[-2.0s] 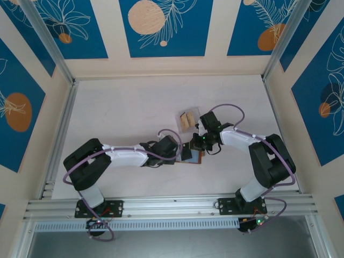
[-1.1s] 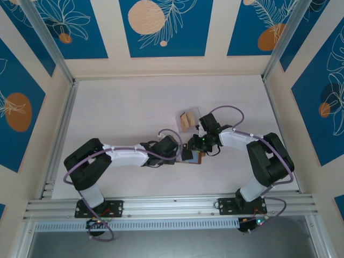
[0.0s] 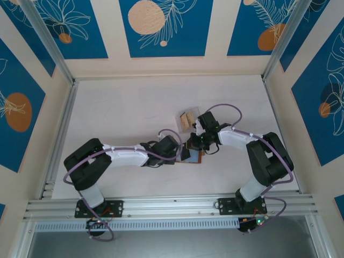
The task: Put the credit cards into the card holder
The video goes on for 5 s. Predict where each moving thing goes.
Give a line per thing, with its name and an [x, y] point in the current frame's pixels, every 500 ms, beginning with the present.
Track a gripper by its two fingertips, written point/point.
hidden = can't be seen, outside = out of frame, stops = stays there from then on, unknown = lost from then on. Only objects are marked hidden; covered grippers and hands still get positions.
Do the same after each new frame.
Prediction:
black credit card: [184, 152] [185, 152] [186, 152] [186, 151] [184, 151] [182, 151] [180, 151] [178, 151] [176, 152] stops
robot's right gripper: [187, 147]/[188, 147] [189, 149]/[189, 149] [191, 149]/[191, 149] [191, 148]/[192, 148] [189, 148]/[189, 148] [186, 148]/[187, 148] [182, 148]/[182, 148] [180, 149]/[180, 149] [178, 149]/[179, 149] [175, 150]/[178, 151] [175, 150]/[181, 152]

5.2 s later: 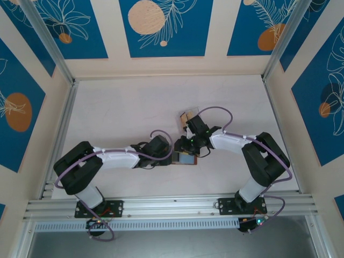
robot's right gripper: [175, 150]/[181, 152] [175, 153]/[181, 154] [174, 153]/[179, 154] [172, 152]/[177, 154] [177, 144]/[182, 144] [183, 147]/[189, 147] [186, 150]/[192, 150] [185, 150]/[187, 150] [187, 147]/[188, 147] [173, 146]/[177, 147] [167, 148]/[172, 150]

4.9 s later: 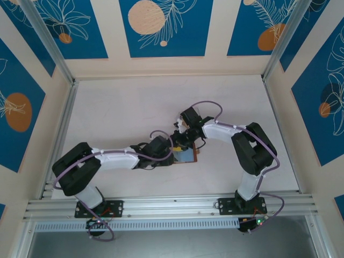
gold credit card: hidden hidden hidden [191, 119] [191, 119] [191, 119] [191, 119] [190, 119] [190, 118] [192, 112] [181, 146]
robot's left gripper: [163, 160]/[171, 160] [148, 164]/[160, 164] [158, 155]/[170, 156] [158, 149]/[171, 150] [160, 151]/[172, 152] [160, 156]/[169, 156] stops
robot's right gripper: [167, 148]/[172, 149] [163, 148]/[169, 149] [177, 129]/[183, 130] [189, 124]/[195, 125] [190, 117]/[195, 117] [191, 117]/[195, 117] [189, 117]/[191, 117] [189, 115]/[189, 115] [189, 116]/[190, 116] [195, 108]/[195, 108] [184, 143]/[184, 143]

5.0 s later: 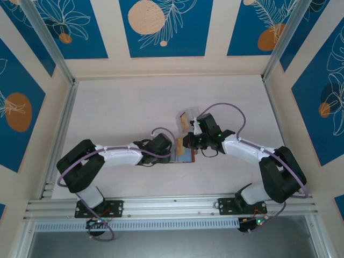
gold credit card: [181, 146] [180, 145] [180, 145] [179, 146] [178, 151] [177, 153] [176, 153] [173, 153] [169, 154] stops
robot's left gripper: [161, 156]/[167, 157] [161, 156]/[167, 157] [161, 156]/[167, 157] [161, 156]/[167, 157] [161, 156]/[167, 157] [161, 156]/[167, 157] [161, 156]/[167, 157] [161, 156]/[167, 157] [157, 157]/[164, 157] [155, 158]/[157, 158] [157, 159]/[158, 159]
robot's right gripper: [183, 143]/[184, 143] [182, 142]/[182, 142] [183, 142]/[183, 142] [182, 143]/[182, 143] [183, 151]/[183, 151] [183, 151]/[183, 151] [180, 151]/[181, 151] [176, 151]/[176, 151] [174, 152]/[174, 152] stops

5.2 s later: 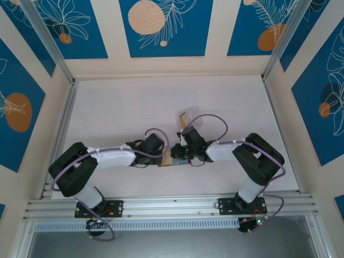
robot's right gripper: [171, 154]/[171, 154] [171, 154]/[174, 154] [179, 152]/[184, 152] [180, 153]/[181, 152] [177, 153]/[178, 153] [163, 152]/[168, 152] [168, 142]/[174, 143] [185, 150]/[186, 150] [180, 151]/[180, 151] [166, 154]/[169, 154] [163, 153]/[170, 154]

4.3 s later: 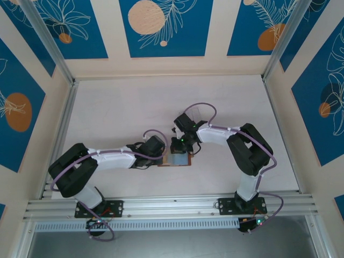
brown card holder with clear sleeves: [174, 156] [174, 155] [174, 155] [174, 155] [174, 155] [175, 154] [175, 154] [175, 153] [177, 151] [178, 151] [180, 150]
gold credit card: [167, 156] [167, 156] [167, 155] [166, 155] [166, 155] [167, 154] [167, 154] [168, 153] [169, 152] [171, 152] [172, 151]
robot's left gripper: [158, 159]/[159, 159] [157, 159]/[159, 159] [152, 160]/[159, 160] [154, 162]/[163, 163] [155, 161]/[162, 162] [155, 160]/[162, 161] [155, 157]/[164, 158] [158, 151]/[166, 151] [160, 151]/[166, 152] [162, 152]/[167, 152] [163, 151]/[168, 151]
robot's right gripper: [172, 153]/[173, 153] [162, 153]/[168, 154] [162, 153]/[168, 154] [161, 153]/[167, 154] [162, 151]/[168, 152] [165, 139]/[171, 139] [177, 154]/[178, 154] [180, 154]/[181, 154] [182, 142]/[186, 141] [189, 109]/[193, 109] [188, 115]/[191, 115]

